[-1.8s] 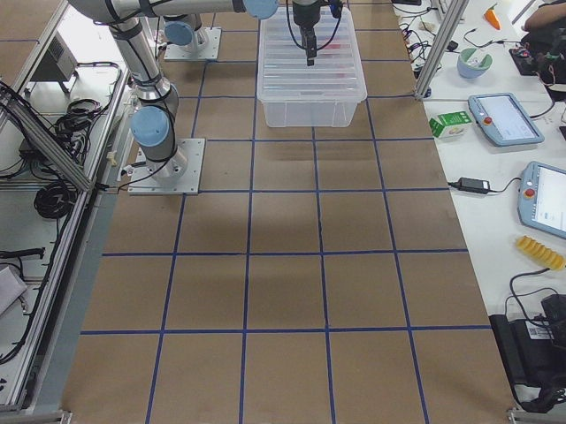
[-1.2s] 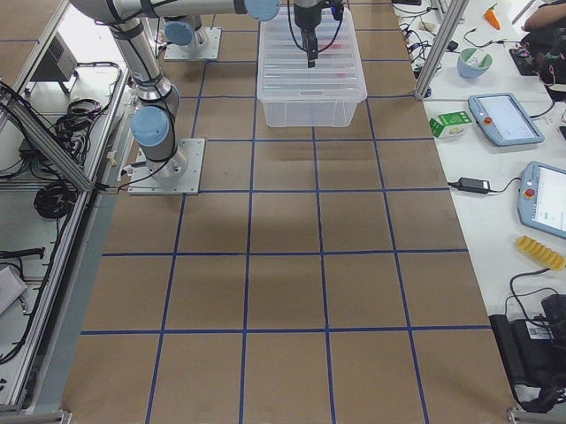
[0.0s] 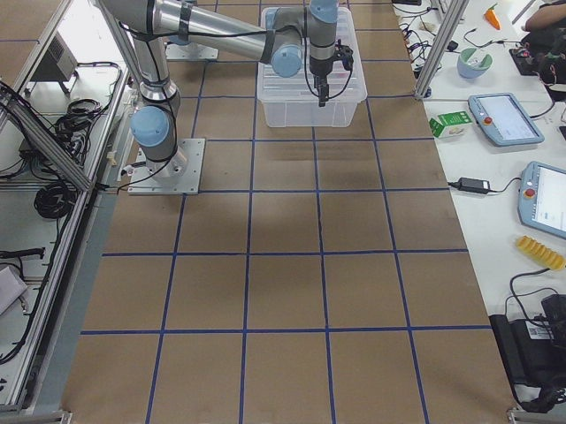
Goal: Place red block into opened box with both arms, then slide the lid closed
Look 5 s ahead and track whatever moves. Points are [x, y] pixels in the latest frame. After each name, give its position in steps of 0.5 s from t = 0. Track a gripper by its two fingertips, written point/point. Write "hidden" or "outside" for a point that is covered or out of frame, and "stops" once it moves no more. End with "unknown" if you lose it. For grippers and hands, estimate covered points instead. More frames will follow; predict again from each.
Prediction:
clear plastic box lid: [310, 53] [311, 55] [311, 58] [312, 67] [313, 76] [313, 85] stops
black robot gripper: [322, 106]/[322, 100] [323, 114]/[323, 107] [324, 121]/[324, 113] [325, 132]/[325, 123] [326, 144]/[326, 135] [327, 155]/[327, 145] [326, 141]/[326, 133] [324, 127]/[324, 120] [319, 105]/[318, 98] [314, 86]/[313, 79] [314, 80]/[314, 73]

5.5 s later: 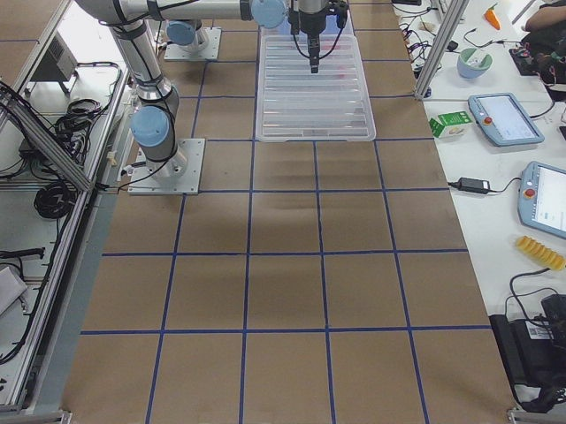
clear plastic box lid: [313, 87] [313, 87] [313, 87] [313, 87] [313, 87] [313, 85] [313, 81] [312, 70] [312, 60] [311, 54] [311, 53]
black robot gripper: [315, 73]/[314, 67] [315, 73]/[314, 67] [316, 76]/[315, 70] [315, 115]/[314, 107] [314, 154]/[314, 145] [313, 166]/[313, 157] [312, 159]/[312, 151] [312, 146]/[312, 137] [313, 134]/[313, 126] [314, 119]/[314, 111] [317, 101]/[317, 94]

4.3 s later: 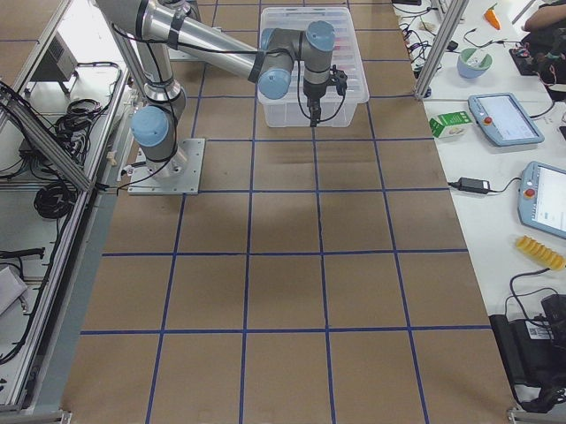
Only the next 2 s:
black robot gripper: [313, 127]/[313, 119] [316, 109]/[316, 102] [318, 91]/[318, 85] [316, 80]/[316, 74] [315, 70]/[315, 64]

